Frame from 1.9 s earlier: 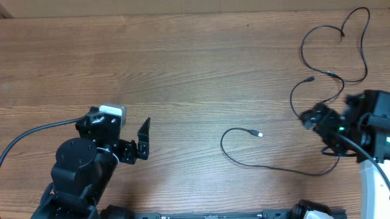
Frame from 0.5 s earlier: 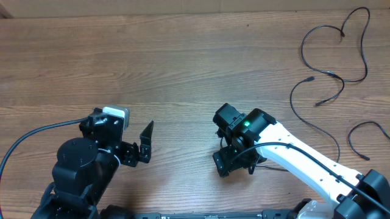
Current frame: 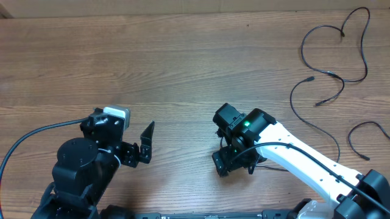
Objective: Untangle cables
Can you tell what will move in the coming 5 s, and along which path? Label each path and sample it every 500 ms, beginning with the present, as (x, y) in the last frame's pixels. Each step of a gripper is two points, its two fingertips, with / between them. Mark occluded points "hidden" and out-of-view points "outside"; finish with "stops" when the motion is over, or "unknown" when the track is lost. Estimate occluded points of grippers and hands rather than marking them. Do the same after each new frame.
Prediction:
black cable with silver USB plug: (285, 137) (285, 137) (287, 137) (299, 137) (316, 137) (317, 136) (317, 136) (317, 136) (308, 137) (300, 140) (298, 142)
robot's left gripper: (114, 114)/(153, 124) (114, 114)/(153, 124) (114, 114)/(153, 124) (114, 113)/(153, 124) (113, 109)/(153, 120) (113, 108)/(153, 120) (113, 109)/(153, 120) (113, 108)/(153, 120) (113, 108)/(153, 119) (112, 105)/(152, 116) (108, 105)/(149, 116)
robot's right gripper: (221, 173)/(247, 162) (213, 165)/(238, 154) (221, 161)/(241, 151) (255, 131)/(255, 131) (294, 116)/(299, 118) (275, 104)/(301, 115) (305, 84)/(330, 100) (298, 91)/(322, 105) (280, 93)/(302, 105) (261, 103)/(286, 114) (296, 87)/(329, 98)

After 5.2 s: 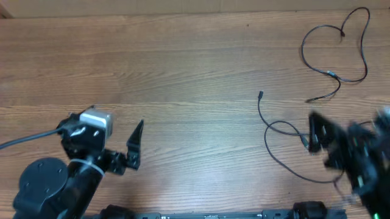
robot's left gripper: (98, 111)/(142, 124) (59, 151)/(111, 159) (49, 167)/(101, 170) (71, 172)/(115, 176) (90, 163)/(131, 171) (99, 161)/(138, 169) stops
robot's right gripper: (313, 116)/(348, 125) (308, 144)/(343, 151) (311, 142)/(347, 149) (329, 116)/(369, 123) (325, 118)/(366, 123) (323, 120)/(364, 124) (317, 131)/(356, 136) (319, 117)/(357, 120) (296, 118)/(327, 117) (304, 115)/(334, 121) (298, 118)/(327, 125)

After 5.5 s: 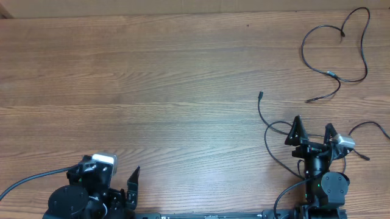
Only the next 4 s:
robot's left gripper: (100, 161)/(138, 169) (95, 145)/(136, 152) (97, 109)/(136, 116) (112, 120)/(146, 130) (92, 131)/(125, 126) stops

